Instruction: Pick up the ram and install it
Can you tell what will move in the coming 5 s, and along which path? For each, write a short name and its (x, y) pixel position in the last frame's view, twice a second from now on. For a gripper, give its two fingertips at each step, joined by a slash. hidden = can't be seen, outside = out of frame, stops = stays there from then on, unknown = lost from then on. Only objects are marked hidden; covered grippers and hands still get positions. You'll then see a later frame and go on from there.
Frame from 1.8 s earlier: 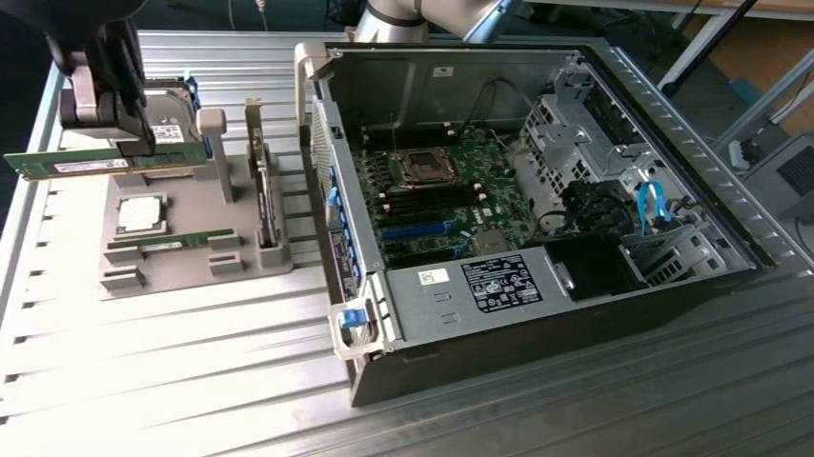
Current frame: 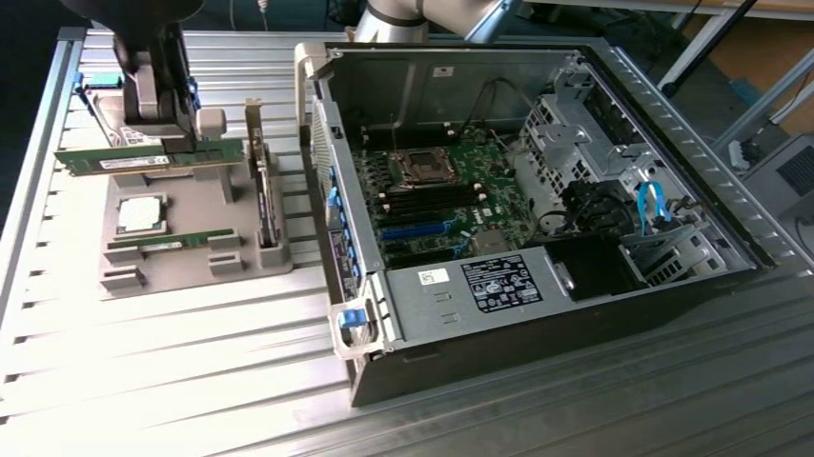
green RAM stick: (153, 157) (164, 156) (176, 156) (189, 155) (204, 153) (220, 152) (237, 150) (256, 149) (273, 148) (290, 147) (307, 146)
gripper: (147, 162)/(147, 164) (159, 161)/(159, 162) (172, 159)/(172, 161) (184, 158)/(184, 160) (197, 157)/(197, 159) (215, 155)/(215, 157) (236, 154)/(236, 155) (253, 152)/(254, 154) (269, 151)/(269, 153) (289, 149)/(289, 151) (304, 148)/(305, 150)

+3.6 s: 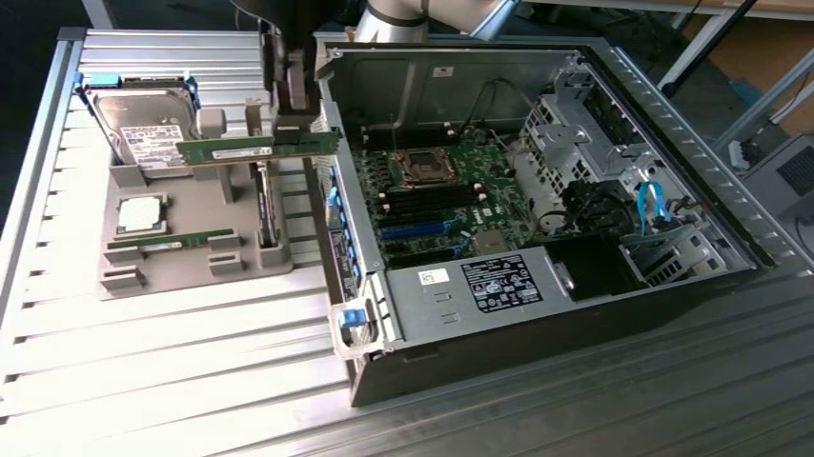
green RAM stick: (259, 149) (276, 147) (293, 146) (310, 145) (327, 144) (343, 142) (361, 141) (377, 141) (390, 140) (404, 139) (416, 138)
gripper: (256, 152)/(256, 154) (272, 151)/(273, 152) (292, 149)/(292, 151) (308, 148)/(309, 149) (323, 147)/(324, 148) (339, 146)/(339, 147) (355, 144)/(355, 146) (371, 143)/(371, 145) (386, 142)/(386, 143) (401, 141)/(401, 142) (422, 139)/(422, 141)

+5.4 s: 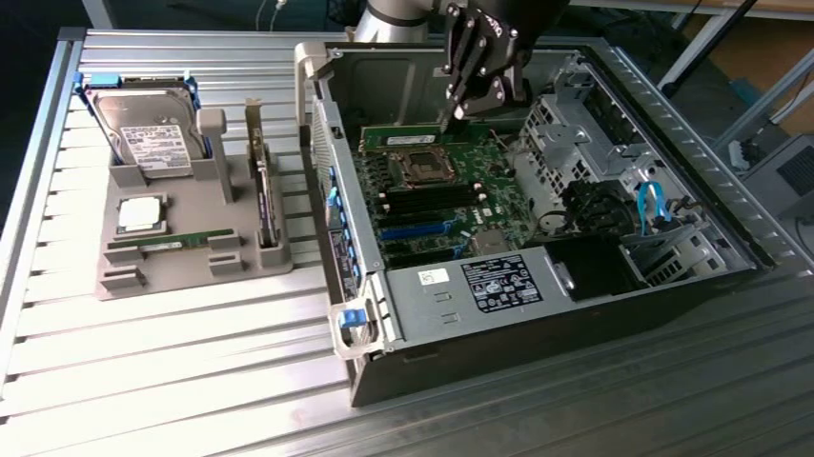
green RAM stick: (425, 137) (426, 137) (428, 137) (431, 137) (433, 137) (435, 137) (452, 136) (464, 136) (474, 135) (474, 130) (472, 125)
gripper: (422, 139)/(422, 141) (422, 139)/(423, 141) (424, 139)/(425, 141) (426, 139)/(427, 141) (427, 139)/(427, 141) (435, 139)/(436, 140) (450, 138)/(451, 139) (464, 137)/(465, 138) (474, 136)/(474, 137) stops

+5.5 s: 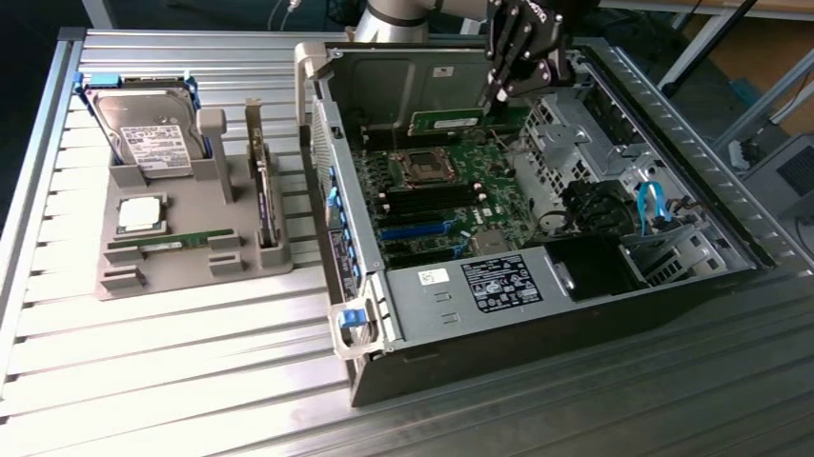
green RAM stick: (469, 119) (466, 112) (463, 104) stops
gripper: (465, 119)/(465, 120) (460, 109)/(460, 110) (456, 103)/(457, 104) (454, 99)/(455, 100) (454, 98)/(454, 99) (453, 100)/(453, 101) (452, 102)/(453, 103) (452, 102)/(453, 103) (451, 103)/(451, 104) (453, 103)/(453, 104) (457, 103)/(458, 104)

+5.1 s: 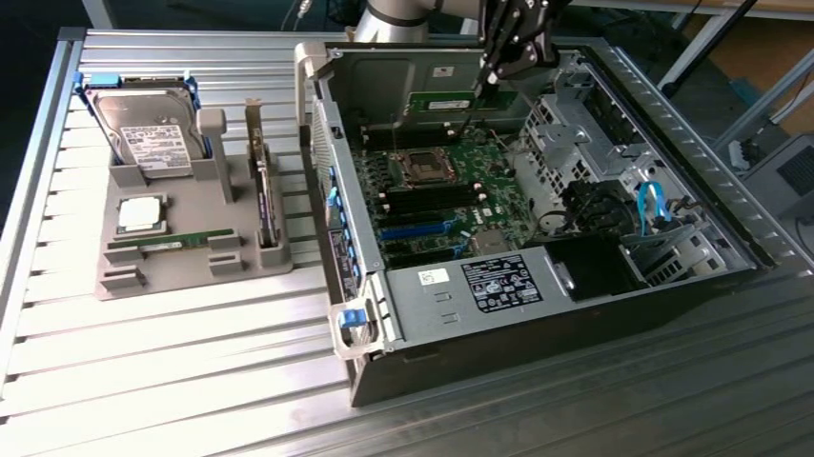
green RAM stick: (463, 102) (464, 102) (462, 106) (459, 114) (456, 121) (453, 126) (451, 131) (450, 135) (449, 139) (447, 144) (445, 148)
gripper: (458, 103)/(459, 104) (460, 103)/(460, 104) (457, 109)/(458, 111) (455, 116)/(456, 117) (452, 124)/(453, 125) (451, 129)/(451, 130) (449, 133)/(450, 134) (448, 137)/(448, 138) (446, 141)/(447, 142) (445, 145)/(445, 147) (443, 151)/(443, 152)

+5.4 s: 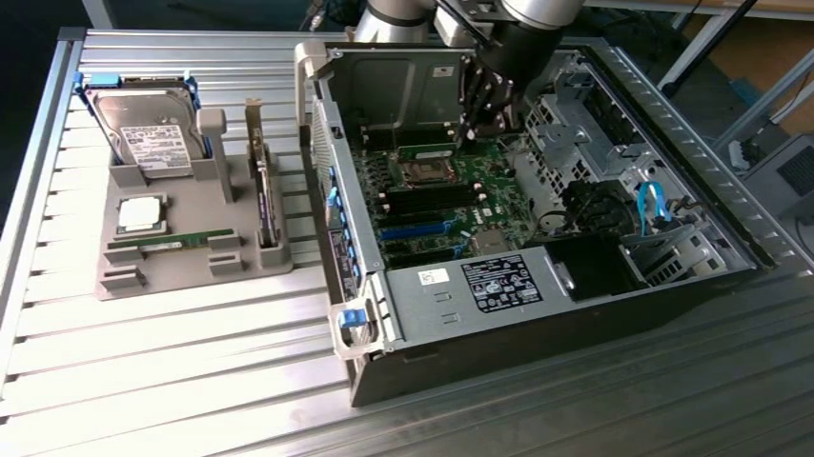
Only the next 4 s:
green RAM stick: (444, 152) (443, 156) (442, 161) (440, 165) (439, 168) stops
gripper: (442, 154)/(442, 156) (441, 158)/(441, 159) (439, 163)/(440, 164) (438, 167)/(438, 168) (436, 172)/(437, 173) stops

